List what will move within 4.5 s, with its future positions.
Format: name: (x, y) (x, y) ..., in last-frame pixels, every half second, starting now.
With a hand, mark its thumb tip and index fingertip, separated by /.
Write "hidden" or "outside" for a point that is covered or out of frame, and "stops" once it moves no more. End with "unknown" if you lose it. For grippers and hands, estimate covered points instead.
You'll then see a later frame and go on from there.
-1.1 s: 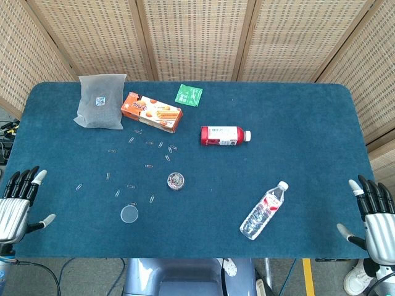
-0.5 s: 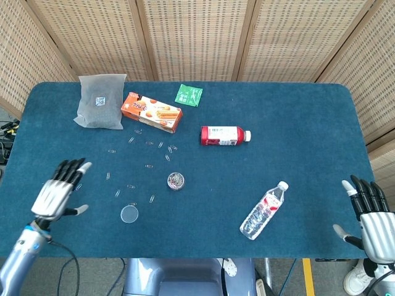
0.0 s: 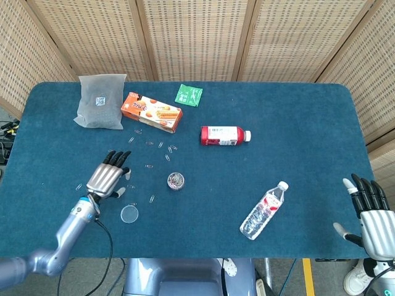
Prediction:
small metal paper clip: (131, 186) (131, 186) (131, 186) (130, 187) (133, 186) (153, 176) (173, 178) (174, 180) stops
left robot hand: (124, 189)/(128, 179) (128, 189)/(131, 182) (129, 189)/(131, 184) (130, 190)/(130, 187) (132, 187)/(131, 184) (152, 177)/(152, 175) (172, 179)/(173, 177) (169, 180)/(176, 164) (131, 180)/(136, 139) (81, 179)/(71, 135)
right robot hand: (335, 224)/(344, 179) (333, 223)/(343, 179) (333, 223)/(344, 179) (333, 223)/(344, 178) (333, 222)/(344, 178) (335, 221)/(346, 177) (341, 217)/(354, 173) (340, 218)/(353, 174) (337, 220)/(349, 176) (336, 221)/(346, 177)

